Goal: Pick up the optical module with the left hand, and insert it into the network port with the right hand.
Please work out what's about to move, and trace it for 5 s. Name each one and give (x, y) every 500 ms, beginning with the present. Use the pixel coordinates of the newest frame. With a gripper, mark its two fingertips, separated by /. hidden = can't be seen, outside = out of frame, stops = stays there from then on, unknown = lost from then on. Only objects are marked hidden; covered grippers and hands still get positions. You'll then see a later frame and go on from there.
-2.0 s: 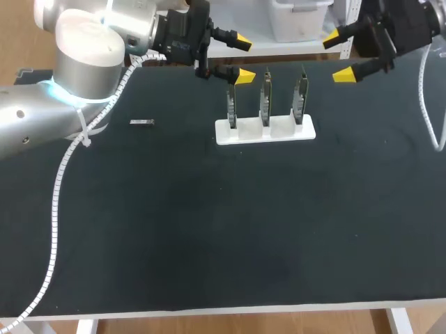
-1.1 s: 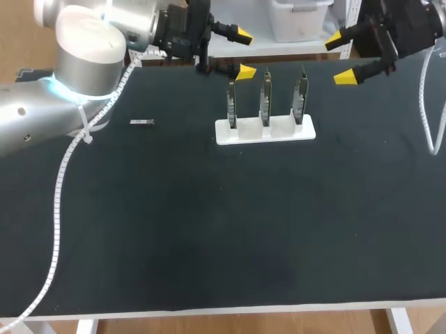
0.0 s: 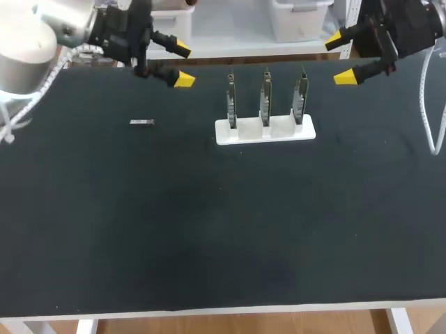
robot's left gripper: (189, 55)/(192, 81) (188, 60)/(193, 89) (181, 69)/(186, 94) (166, 83)/(172, 105) (157, 93)/(165, 114) (156, 93)/(164, 115) (147, 95)/(155, 118) (135, 94)/(141, 117) (133, 97)/(138, 119) (137, 94)/(140, 114) (135, 98)/(137, 118)

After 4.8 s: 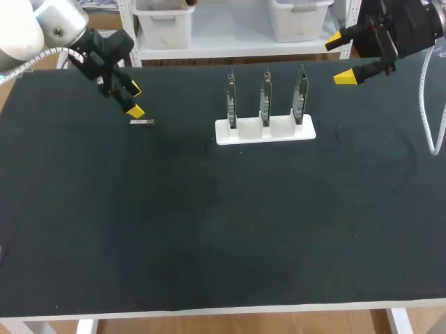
robot's left gripper: (137, 94)/(140, 114) (140, 99)/(143, 119) (137, 104)/(140, 123) (137, 110)/(139, 129) (136, 112)/(138, 132) (136, 112)/(138, 131) (136, 110)/(137, 130) (136, 108)/(137, 129) (131, 108)/(133, 128) stops

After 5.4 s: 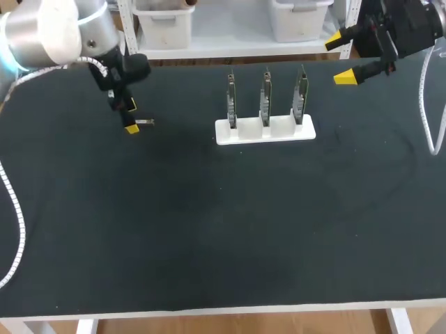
small silver optical module: (142, 122) (142, 122) (142, 122) (142, 122) (142, 122) (142, 122) (143, 120) (146, 111) (150, 99) (154, 84) (154, 83)
robot's left gripper: (132, 110)/(134, 131) (133, 108)/(135, 130) (133, 111)/(134, 133) (134, 111)/(135, 134) (135, 111)/(135, 134) (135, 112)/(135, 133) (135, 120)/(135, 124) (135, 120)/(135, 124) (140, 101)/(140, 104) (147, 86)/(146, 89) (146, 86)/(146, 89)

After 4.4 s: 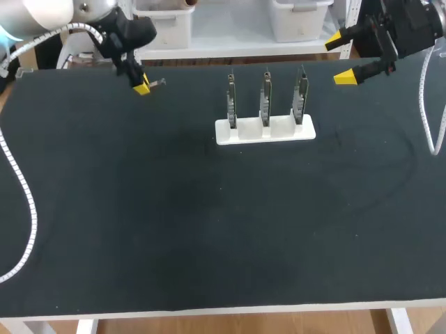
small silver optical module: (154, 84) (154, 83) (165, 87) (183, 84) (188, 67) (194, 62) (198, 62) (200, 62) (212, 59) (231, 57) (258, 55)
robot's left gripper: (146, 88)/(146, 91) (146, 86)/(146, 89) (161, 89)/(160, 93) (174, 85)/(173, 89) (186, 71)/(185, 75) (193, 64)/(192, 68) (193, 64)/(192, 69) (196, 64)/(195, 67) (212, 68)/(211, 72) (228, 62)/(228, 66) (259, 60)/(258, 65)

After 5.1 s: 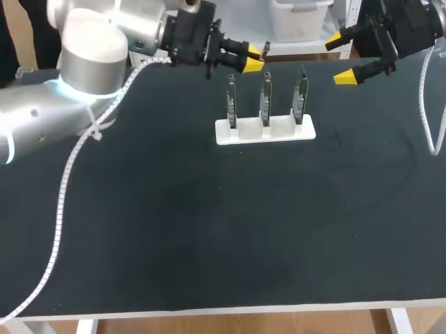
small silver optical module: (264, 54) (266, 52) (267, 49) (288, 45) (303, 47) (313, 53) (319, 50) stops
robot's left gripper: (263, 59)/(263, 64) (265, 56)/(264, 60) (267, 51)/(266, 55) (283, 45)/(282, 49) (300, 54)/(299, 59) (307, 59)/(307, 65) (318, 54)/(319, 59) (319, 57)/(319, 62) (323, 54)/(323, 59) stops

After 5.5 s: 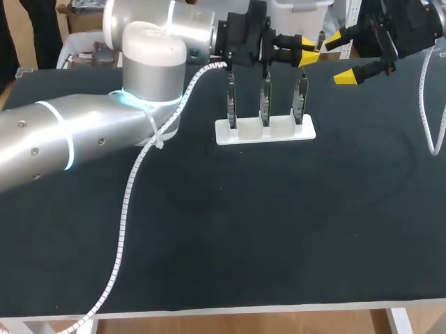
robot's right gripper: (334, 78)/(325, 48) (334, 78)/(325, 48) (334, 78)/(325, 48) (334, 78)/(325, 48) (326, 66)/(316, 32) (319, 57)/(308, 23) (317, 58)/(306, 24) (318, 57)/(306, 23) stops

